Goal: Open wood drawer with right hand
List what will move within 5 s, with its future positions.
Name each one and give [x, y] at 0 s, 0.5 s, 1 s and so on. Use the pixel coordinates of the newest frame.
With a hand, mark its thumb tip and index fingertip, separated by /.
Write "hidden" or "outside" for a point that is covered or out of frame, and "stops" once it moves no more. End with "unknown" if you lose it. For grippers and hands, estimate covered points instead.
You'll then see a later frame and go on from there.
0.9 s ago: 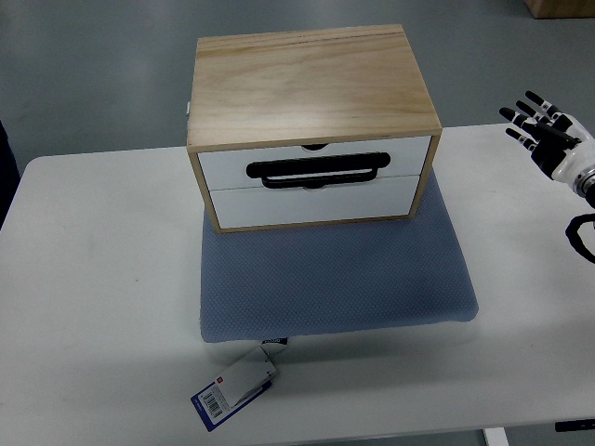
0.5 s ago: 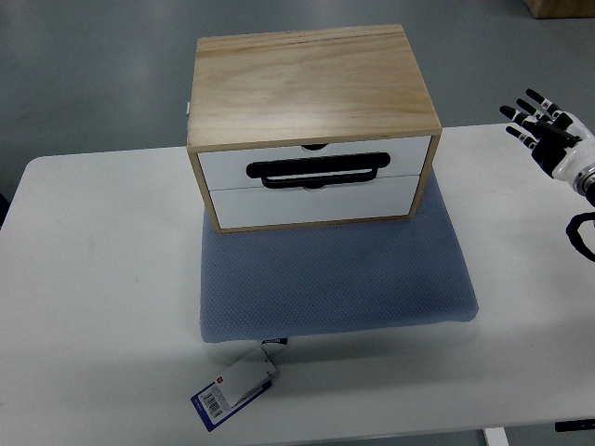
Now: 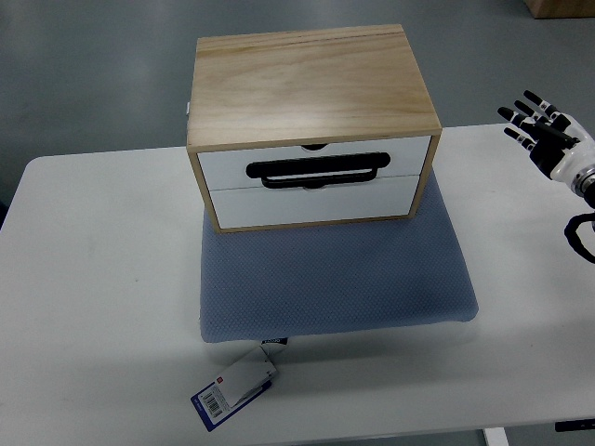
black and white robot hand: [523, 125]/[526, 93] [527, 122]/[530, 88] [524, 113]/[527, 78] [526, 115]/[529, 81] [532, 116]/[535, 82] [574, 85]/[574, 51] outside [425, 85]/[371, 22] [374, 168]/[311, 107] [336, 196]/[283, 141] [328, 210]/[281, 159]

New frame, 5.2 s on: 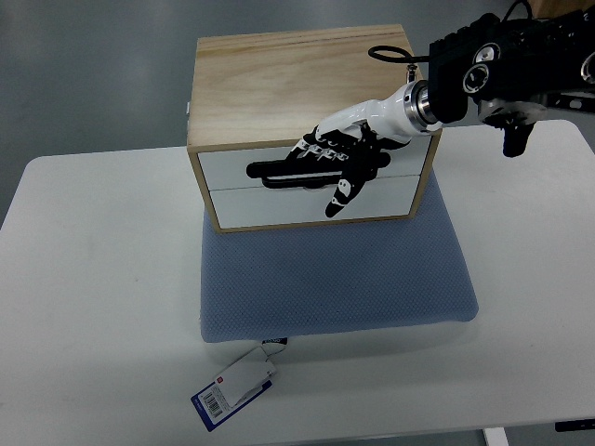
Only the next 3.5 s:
white-front wooden drawer with black handle: [315, 164] [316, 166] [318, 178] [320, 187] stops
black and white robot hand: [329, 214]/[284, 164] [335, 222]/[294, 170] [347, 243]/[298, 191] [360, 257]/[301, 207] [373, 209]/[308, 156] [383, 138]/[314, 79] outside outside

